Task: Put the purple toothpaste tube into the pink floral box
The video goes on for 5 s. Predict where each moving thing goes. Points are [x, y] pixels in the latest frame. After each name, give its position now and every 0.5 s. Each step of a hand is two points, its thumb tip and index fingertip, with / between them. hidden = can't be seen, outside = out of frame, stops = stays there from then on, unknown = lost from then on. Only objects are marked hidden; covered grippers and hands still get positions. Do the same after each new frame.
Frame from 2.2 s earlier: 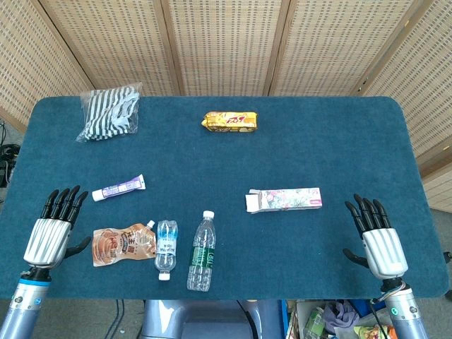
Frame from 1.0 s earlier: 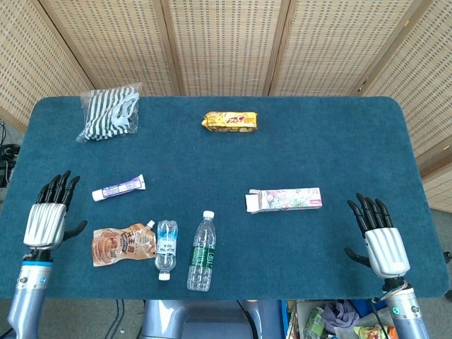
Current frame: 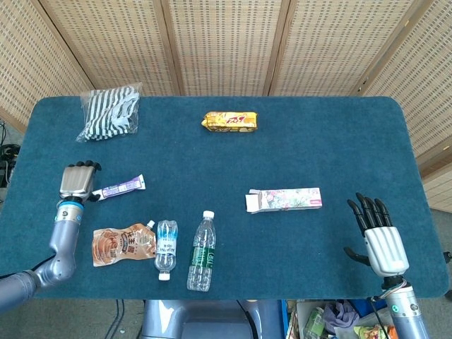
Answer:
purple toothpaste tube: [119, 188] [119, 188] [122, 189] [128, 185] [129, 174] [125, 173] [122, 173] [121, 174] [122, 177] [124, 178] [132, 180]
pink floral box: [285, 200] [285, 200] [285, 200] [285, 200] [285, 200] [285, 200] [285, 200] [285, 200] [284, 201] [283, 204] [273, 200]
left robot hand: [99, 196]/[100, 169] [110, 203]/[112, 179] [113, 202]/[117, 183] [118, 194]/[122, 179] [123, 183]/[121, 167] [115, 183]/[115, 168] [111, 182]/[111, 168] [111, 184]/[111, 170] [112, 186]/[112, 172] [114, 187]/[114, 174] [122, 188]/[122, 175]
right robot hand: [345, 249]/[348, 201] [345, 248]/[349, 200] [346, 247]/[352, 199] [348, 246]/[354, 198] [347, 246]/[352, 198] [330, 240]/[328, 193] [311, 231]/[305, 187] [299, 223]/[291, 181] [295, 219]/[289, 183] [294, 216]/[292, 191] [286, 215]/[286, 190]

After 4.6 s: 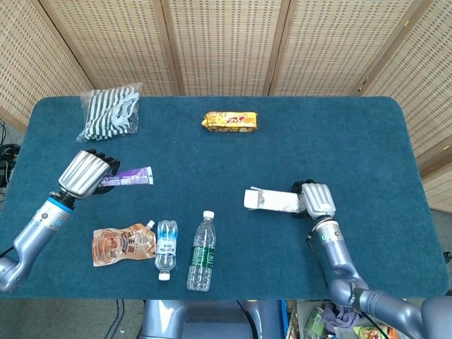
purple toothpaste tube: [124, 178] [134, 180] [163, 194] [168, 196] [181, 197] [192, 199] [200, 202] [207, 204] [214, 206] [221, 206] hidden
pink floral box: [280, 202] [271, 200] [268, 203] [265, 209] [260, 210] [256, 211] [254, 212] [251, 212] [249, 212] [246, 212] [248, 209]
left robot hand: [114, 187]/[114, 174] [124, 189]/[124, 175] [150, 203]/[153, 187] [153, 201]/[157, 188] [166, 202]/[172, 188] [176, 204]/[184, 190] [184, 207]/[192, 192] [190, 210]/[199, 195] [195, 211]/[204, 196] [201, 210]/[215, 190] [217, 207]/[234, 174]
right robot hand: [293, 214]/[292, 189] [284, 215]/[285, 190] [278, 219]/[282, 193] [276, 225]/[278, 198] [271, 225]/[273, 199] [268, 226]/[270, 200] [266, 227]/[267, 201] [262, 228]/[263, 202] [258, 227]/[261, 201] [256, 228]/[258, 202] [255, 226]/[258, 198]

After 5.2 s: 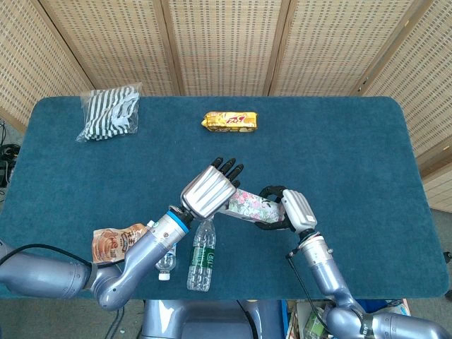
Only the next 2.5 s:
pink floral box: [250, 206] [264, 196] [297, 199] [321, 215] [317, 230] [317, 230]
left robot hand: [225, 206]/[243, 166] [218, 201]/[246, 165] [172, 196]/[194, 159] [134, 208]/[147, 169] [126, 210]/[136, 172] [116, 218]/[122, 179]
right robot hand: [256, 224]/[260, 196] [267, 217]/[275, 189] [304, 218]/[311, 193] [328, 234]/[337, 210] [327, 250]/[338, 208] [325, 245]/[339, 200]

